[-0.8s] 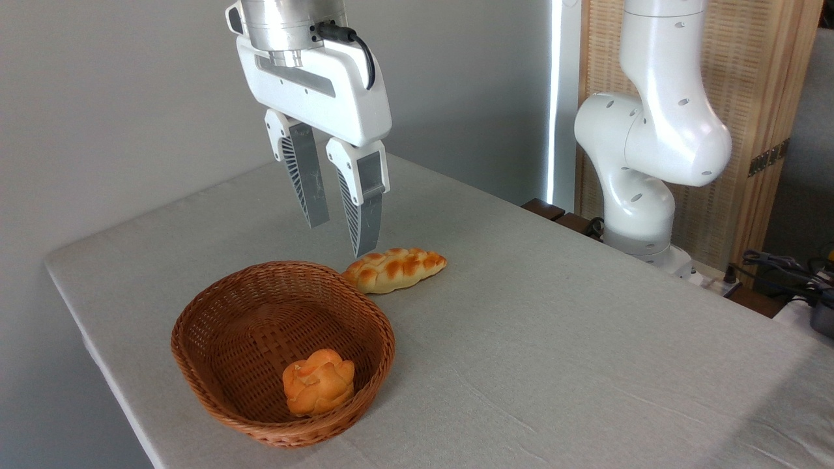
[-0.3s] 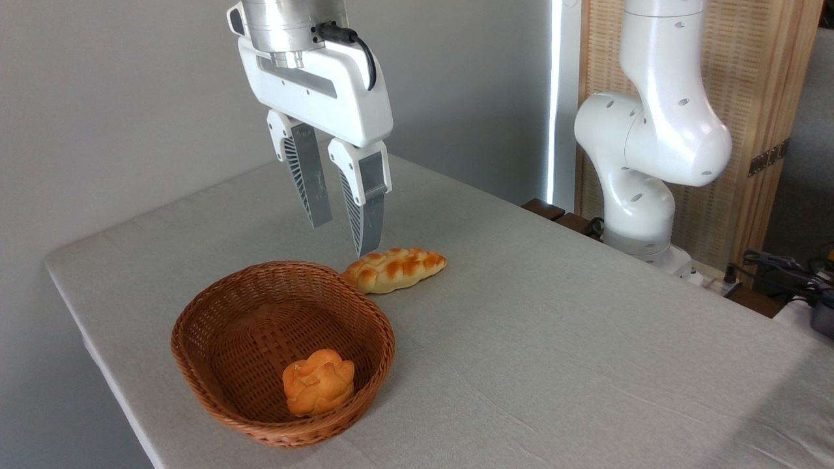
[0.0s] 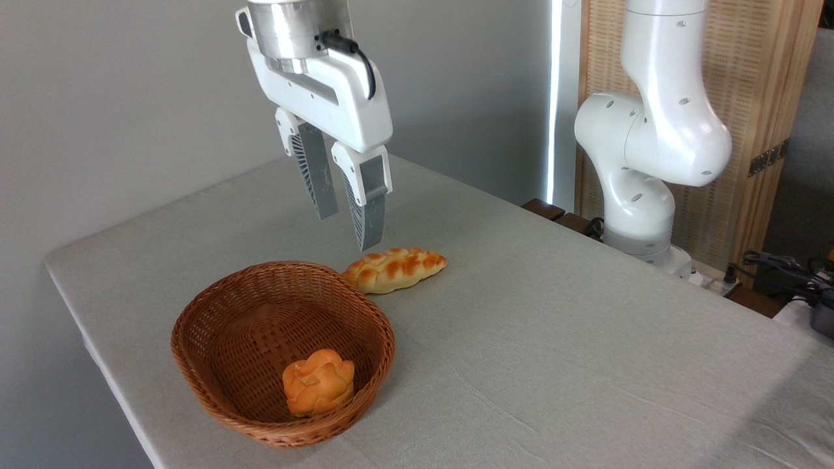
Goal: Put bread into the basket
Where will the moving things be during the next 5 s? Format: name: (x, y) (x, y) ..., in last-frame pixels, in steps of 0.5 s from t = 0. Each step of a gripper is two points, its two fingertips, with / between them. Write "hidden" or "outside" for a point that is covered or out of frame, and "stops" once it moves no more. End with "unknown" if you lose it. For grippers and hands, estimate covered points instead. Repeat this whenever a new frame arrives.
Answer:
long braided bread loaf: (392, 271) (392, 271) (392, 271) (392, 272) (392, 272) (392, 271) (361, 235) (281, 263) (267, 300) (271, 327) (274, 347)
white gripper with gray fingers: (328, 216)/(371, 249) (370, 225)/(390, 253) (380, 251)/(399, 276) (384, 258)/(399, 279) (387, 264)/(400, 283) (390, 266)/(400, 278) (360, 230)/(375, 242) (285, 254)/(303, 269) (266, 276)/(287, 304) (270, 259)/(297, 291) (277, 235)/(312, 269)

